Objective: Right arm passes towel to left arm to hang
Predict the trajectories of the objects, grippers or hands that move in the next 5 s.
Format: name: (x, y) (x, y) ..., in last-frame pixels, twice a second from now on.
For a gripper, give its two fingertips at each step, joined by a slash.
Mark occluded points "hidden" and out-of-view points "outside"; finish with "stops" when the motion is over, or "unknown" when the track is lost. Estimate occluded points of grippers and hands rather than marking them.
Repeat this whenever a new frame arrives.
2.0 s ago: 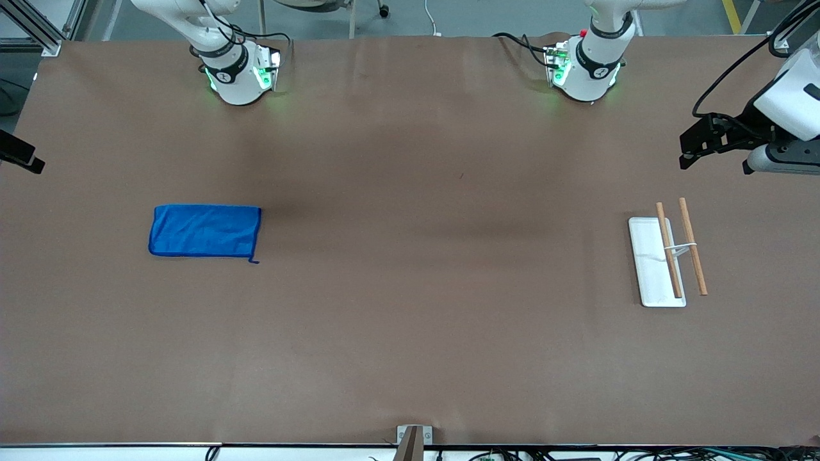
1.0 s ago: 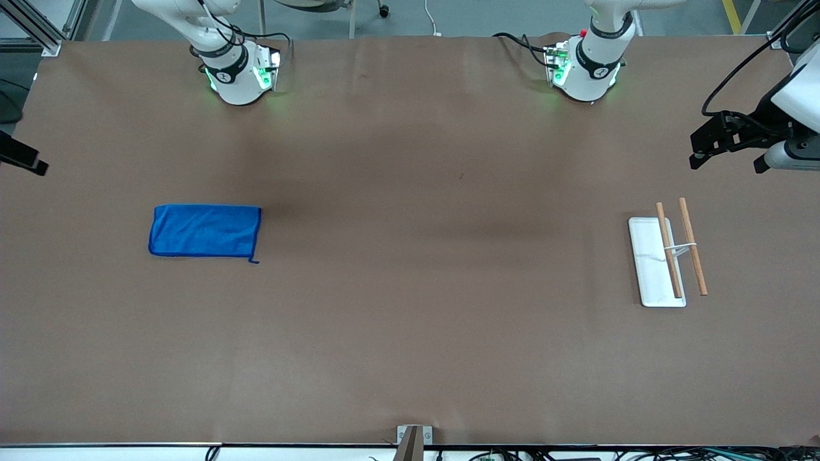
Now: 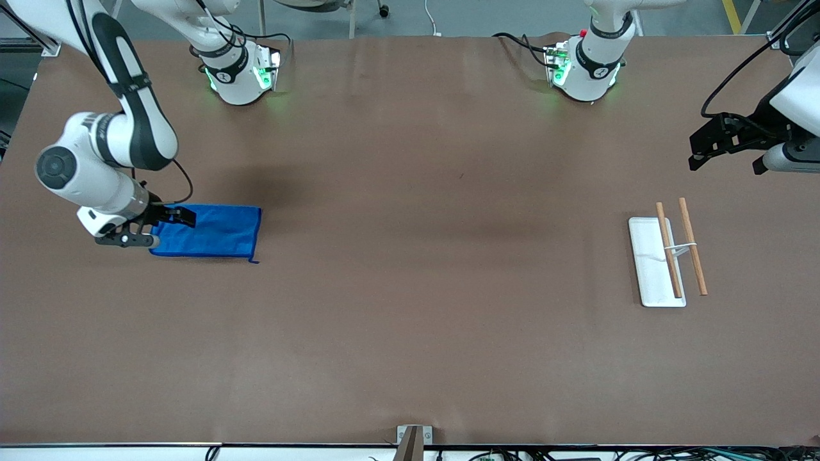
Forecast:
blue towel: (205, 230) (205, 230) (205, 230) (205, 230) (210, 228) (187, 227) (247, 226) (322, 209) (393, 185) (431, 168) (444, 162)
robot's left gripper: (693, 166)/(752, 170) (692, 169)/(750, 173) (692, 169)/(750, 173) (692, 169)/(750, 173) (692, 170)/(750, 173) (689, 169)/(747, 173) (657, 137)/(706, 144) (629, 184)/(638, 197) (585, 177)/(568, 191) (524, 171)/(496, 185) (497, 174)/(467, 188)
robot's right gripper: (158, 224)/(192, 225) (169, 234)/(201, 234) (175, 231)/(204, 231) (183, 233)/(202, 233) (193, 225)/(195, 225) (176, 223)/(178, 223) (228, 223)/(229, 223) (308, 200)/(308, 199) (393, 173)/(394, 173) (434, 156)/(435, 155) (443, 152)/(444, 151)

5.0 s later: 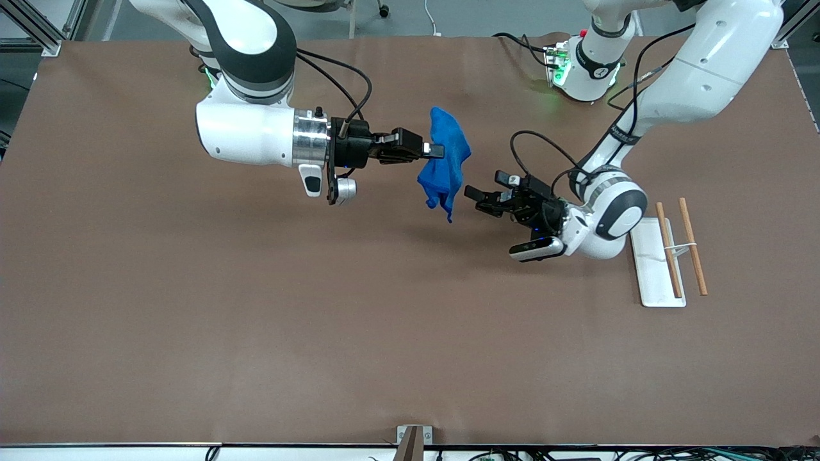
blue towel: (445, 161) (454, 154) (458, 153) (462, 158) (462, 166) (504, 226) (527, 241) (549, 256) (581, 258) (624, 246) (667, 235)
robot's left gripper: (495, 175)/(466, 188) (480, 179)/(452, 191) (468, 172)/(442, 183) (477, 180)/(464, 185) (475, 183)/(474, 183) (499, 200)/(497, 200) (518, 262)/(517, 261) (544, 258)/(544, 258) (597, 243)/(599, 242) (666, 207)/(667, 206) (733, 208)/(734, 207)
robot's right gripper: (443, 152)/(444, 151) (455, 145)/(456, 145) (459, 144)/(459, 143) (458, 147)/(459, 147) (454, 151)/(458, 149) (389, 186)/(409, 177) (234, 222)/(265, 217) (111, 210)/(150, 212) outside/(49, 168) outside/(14, 157) outside/(20, 150)

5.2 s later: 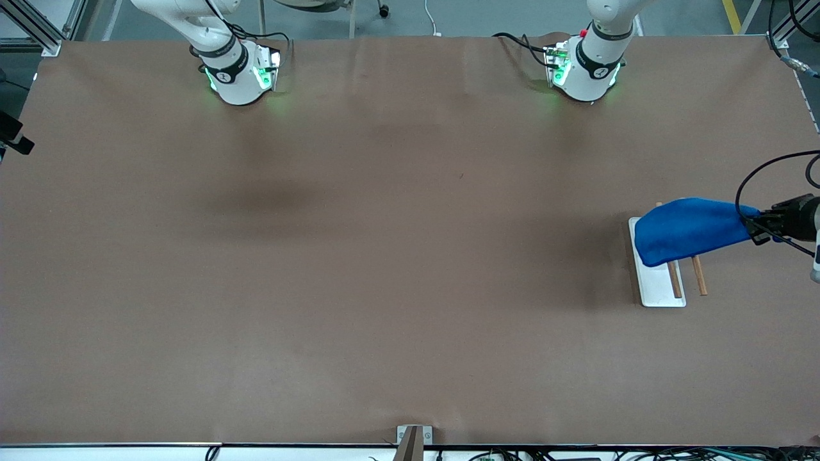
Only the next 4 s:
blue towel: (687, 229) (692, 236) (698, 243) (694, 249) (673, 250) stops
robot's left gripper: (744, 222)/(745, 221) (748, 247)/(750, 246) (766, 250)/(768, 249) (753, 255)/(772, 246) (751, 264)/(791, 248) (747, 259)/(794, 244) (746, 225)/(802, 212) (726, 190)/(784, 179) (698, 158)/(755, 147)

